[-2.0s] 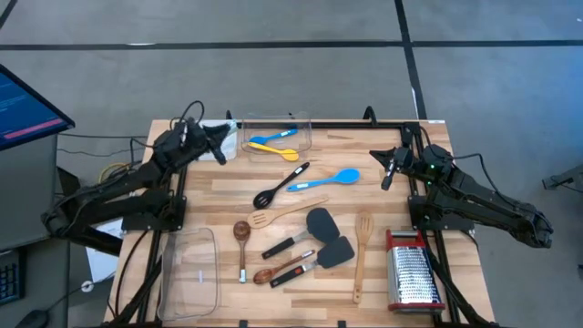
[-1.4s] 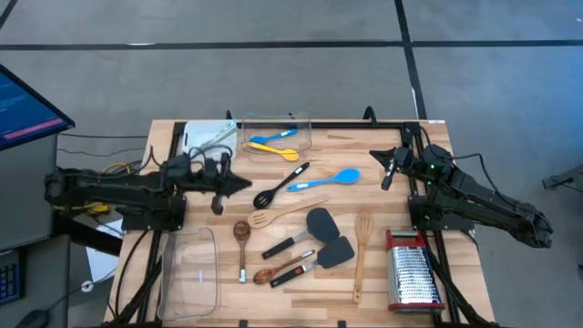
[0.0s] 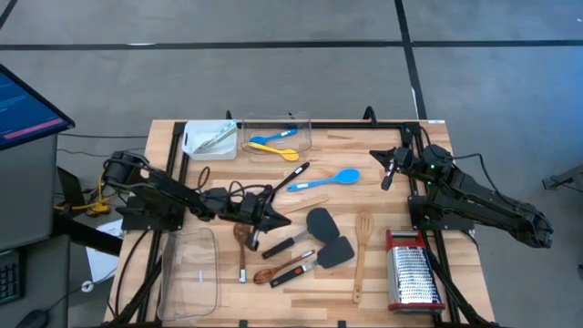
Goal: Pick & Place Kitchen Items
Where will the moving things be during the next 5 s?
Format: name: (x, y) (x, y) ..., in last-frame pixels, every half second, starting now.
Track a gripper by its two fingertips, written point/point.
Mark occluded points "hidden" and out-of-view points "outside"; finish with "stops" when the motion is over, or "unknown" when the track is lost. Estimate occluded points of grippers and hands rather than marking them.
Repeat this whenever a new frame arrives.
robot's left gripper: (291, 223)/(290, 223) (291, 221)/(291, 221) (289, 196)/(289, 196) (276, 187)/(276, 187) (255, 182)/(255, 182) (241, 173)/(241, 173) stops
robot's right gripper: (369, 152)/(369, 152) (369, 152)/(369, 152) (370, 149)/(370, 149) (360, 160)/(360, 160) (338, 169)/(338, 169) (329, 175)/(329, 175) (327, 166)/(327, 166) (335, 174)/(335, 174) (326, 179)/(325, 176) (324, 183)/(323, 172) (324, 179)/(324, 170)

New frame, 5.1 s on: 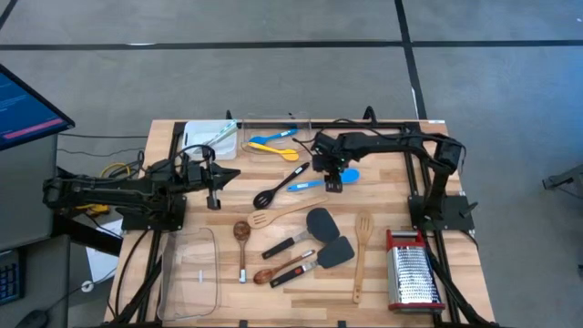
large blue spoon: (330, 179) (329, 179) (327, 179) (326, 177) (326, 177) (330, 179) (324, 175) (314, 169) (292, 147) (280, 127) (271, 112)
robot's right gripper: (326, 181)/(326, 172) (328, 182)/(328, 173) (327, 182)/(327, 174) (327, 179)/(327, 177) (329, 182)/(329, 180) (333, 185)/(333, 183) (332, 179)/(332, 177) (319, 171)/(319, 169) (300, 149)/(301, 146) (282, 127)/(283, 125) (274, 116)/(275, 114)

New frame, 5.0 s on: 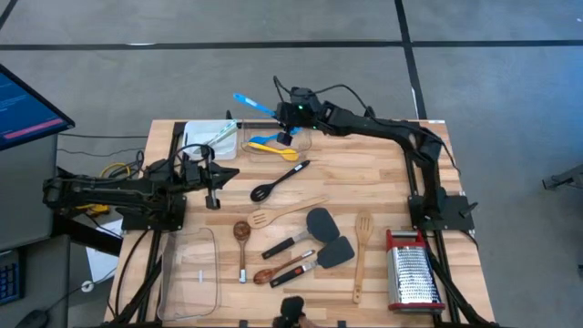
large blue spoon: (271, 112) (274, 113) (280, 122) (281, 129) (281, 138) stops
small clear plastic bin: (276, 135) (276, 135) (277, 136) (287, 139) stops
small blue spoon: (271, 138) (271, 138) (272, 138) (283, 138) stops
robot's right gripper: (273, 116)/(274, 114) (275, 118)/(275, 116) (282, 126)/(283, 125) (281, 134)/(282, 132) (282, 138)/(284, 131) (286, 133)/(287, 129) (296, 145)/(296, 145) (302, 138)/(302, 138) (325, 159)/(325, 159) (343, 171)/(343, 171) (349, 184)/(349, 184)

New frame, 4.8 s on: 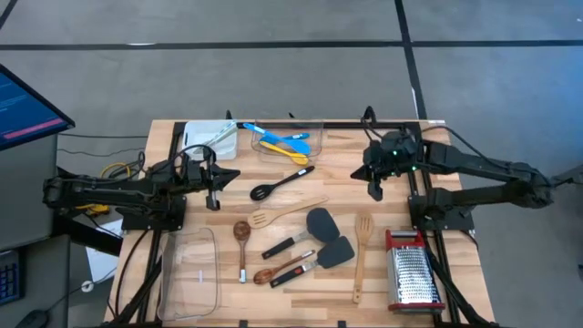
robot's left gripper: (240, 173)/(240, 173) (240, 173)/(240, 173) (240, 173)/(240, 173) (238, 184)/(238, 184) (260, 190)/(260, 190) (302, 204)/(302, 205) (311, 217)/(311, 217) (320, 225)/(320, 225) (307, 228)/(307, 229) (305, 229)/(307, 232) (301, 225)/(307, 236)
robot's right gripper: (351, 177)/(351, 177) (342, 197)/(342, 197) (331, 209)/(331, 209) (329, 209)/(329, 209) (329, 206)/(329, 206) (332, 203)/(332, 203) (354, 192)/(354, 192) (373, 190)/(373, 190) (380, 189)/(380, 189) stops

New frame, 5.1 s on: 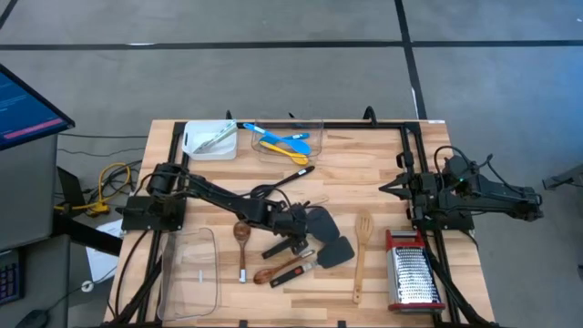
wide round black spatula: (308, 232) (308, 232) (308, 232) (308, 231) (307, 231) (306, 230) (305, 229) (304, 228) (307, 221) (295, 191) (258, 174)
robot's left gripper: (299, 226)/(305, 237) (302, 225)/(308, 237) (308, 228)/(313, 238) (310, 232)/(310, 234) (310, 232)/(311, 233) (310, 233)/(311, 234) (312, 233)/(312, 234) (312, 234)/(312, 235) (315, 235)/(315, 235) (310, 197)/(310, 197) (270, 172)/(270, 172)

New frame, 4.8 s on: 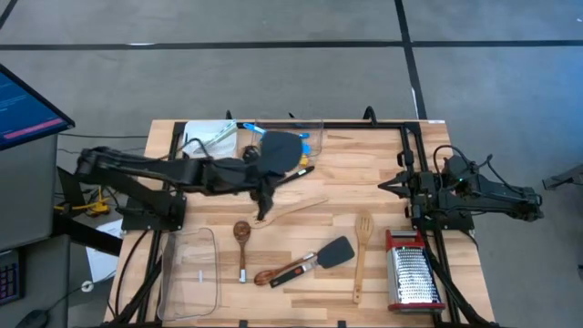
wide round black spatula: (275, 169) (233, 182) (225, 214) (214, 234) (197, 247) (195, 246) (199, 248) (204, 252) (209, 254) stops
robot's left gripper: (286, 176)/(286, 176) (244, 188)/(244, 188) (236, 221)/(236, 222) (222, 241)/(222, 241) (204, 253)/(204, 253) (199, 255)/(199, 255) (200, 259)/(200, 259) (194, 261)/(197, 265) (179, 276)/(182, 280) (207, 262)/(208, 263) (240, 231)/(240, 231)

